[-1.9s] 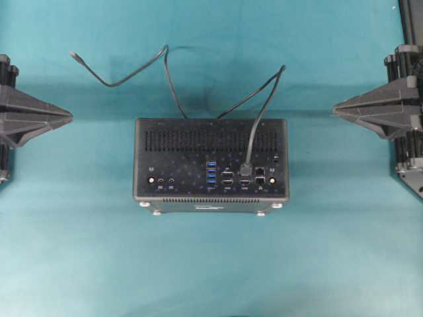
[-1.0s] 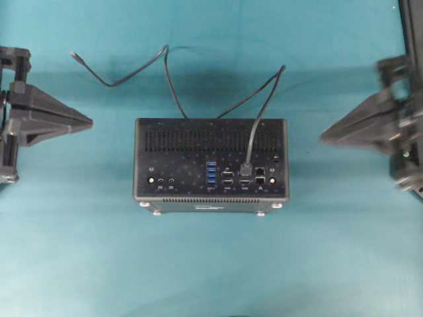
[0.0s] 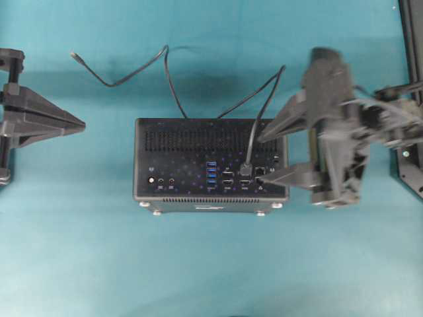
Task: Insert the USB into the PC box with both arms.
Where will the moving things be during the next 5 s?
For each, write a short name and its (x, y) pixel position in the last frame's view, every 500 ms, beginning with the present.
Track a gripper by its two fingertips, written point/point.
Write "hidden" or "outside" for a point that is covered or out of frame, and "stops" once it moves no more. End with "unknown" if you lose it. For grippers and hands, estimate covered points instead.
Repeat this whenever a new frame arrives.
black USB cable plug: (246, 170) (246, 169) (245, 169) (245, 168) (243, 166) (226, 146) (211, 150) (211, 152) (210, 154) (211, 159) (212, 161)
robot's right gripper: (266, 183)/(263, 138) (248, 184)/(247, 141) (246, 175)/(245, 151) (245, 174)/(245, 159) (243, 172)/(243, 164) (225, 153)/(225, 145) (211, 155)/(210, 148) (211, 155)/(210, 148) (210, 162)/(210, 154) (215, 164)/(215, 156) (216, 168)/(216, 160)

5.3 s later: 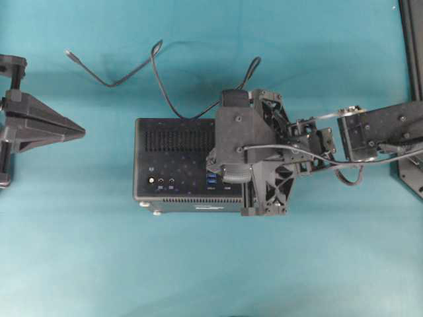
robot's right gripper: (216, 168)/(216, 161) (215, 165)/(215, 157) (214, 181)/(214, 148) (214, 177)/(213, 136) (209, 160)/(209, 148) (212, 164)/(212, 157) (215, 164)/(215, 158) (214, 167)/(214, 161) (213, 160)/(213, 153) (214, 167)/(214, 161) (214, 162)/(214, 156)

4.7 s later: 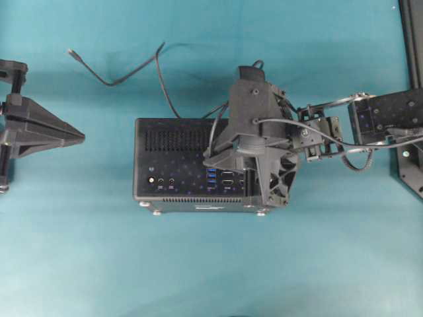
robot's left gripper: (87, 137)/(87, 140) (87, 137)/(87, 140) (87, 138)/(87, 140) (88, 142)/(88, 145) (83, 159)/(83, 162) (83, 163)/(82, 166) (81, 167)/(80, 170) stops
robot's right gripper: (214, 162)/(214, 156) (215, 168)/(215, 162) (215, 169)/(215, 162) (215, 171)/(215, 160) (218, 191)/(218, 156) (226, 187)/(227, 151) (242, 180)/(242, 143) (286, 168)/(285, 131) (321, 161)/(317, 123) (344, 155)/(339, 117) (345, 156)/(340, 118)

